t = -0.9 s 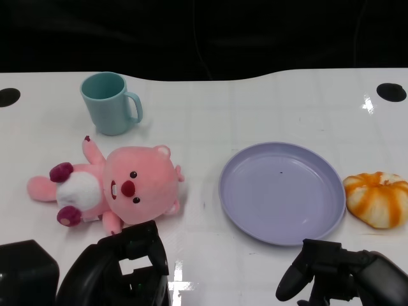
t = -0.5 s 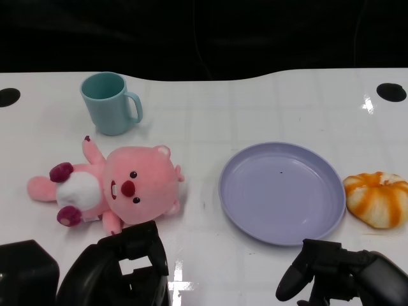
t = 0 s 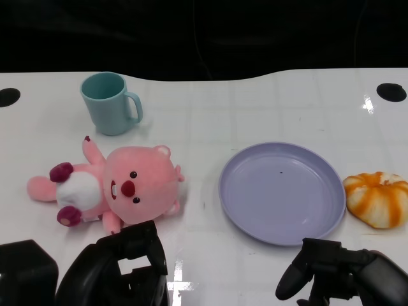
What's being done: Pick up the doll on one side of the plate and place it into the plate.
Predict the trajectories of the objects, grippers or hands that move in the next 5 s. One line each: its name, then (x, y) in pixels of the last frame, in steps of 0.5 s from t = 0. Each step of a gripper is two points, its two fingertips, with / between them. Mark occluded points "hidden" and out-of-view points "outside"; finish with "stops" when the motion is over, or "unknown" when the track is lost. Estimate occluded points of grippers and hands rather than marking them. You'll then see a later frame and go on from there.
pink plush doll: (113, 186) (113, 186) (113, 186) (113, 186) (113, 186) (113, 186) (113, 186) (112, 179) (114, 184) (116, 189) (130, 180)
left gripper: (163, 279)/(165, 274) (159, 270)/(163, 254) (162, 258)/(163, 196) (147, 258)/(139, 164) (117, 228)/(119, 133) (101, 210)/(106, 136) (91, 209)/(105, 148) (91, 208)/(102, 159) (93, 211)/(104, 164) (96, 215)/(105, 168) (109, 207)/(120, 157)
right gripper: (297, 302)/(279, 298) (296, 301)/(277, 297) (293, 299)/(274, 295) (288, 302)/(269, 297) (288, 299)/(270, 294) (288, 299)/(270, 294) (288, 300)/(270, 295) stops

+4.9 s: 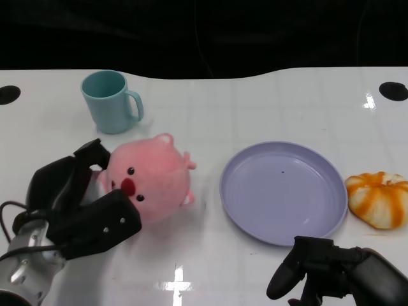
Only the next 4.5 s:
pink plush doll: (120, 185) (168, 158) (233, 150) (246, 161) (259, 172) (273, 183) stops
left gripper: (99, 212)/(111, 163) (145, 187)/(159, 134) (209, 178)/(222, 125) (221, 178)/(235, 121) (233, 178)/(248, 117) (245, 178)/(261, 113) (236, 176)/(248, 105) (207, 177)/(226, 144) (171, 212)/(192, 207) (157, 249)/(171, 248)

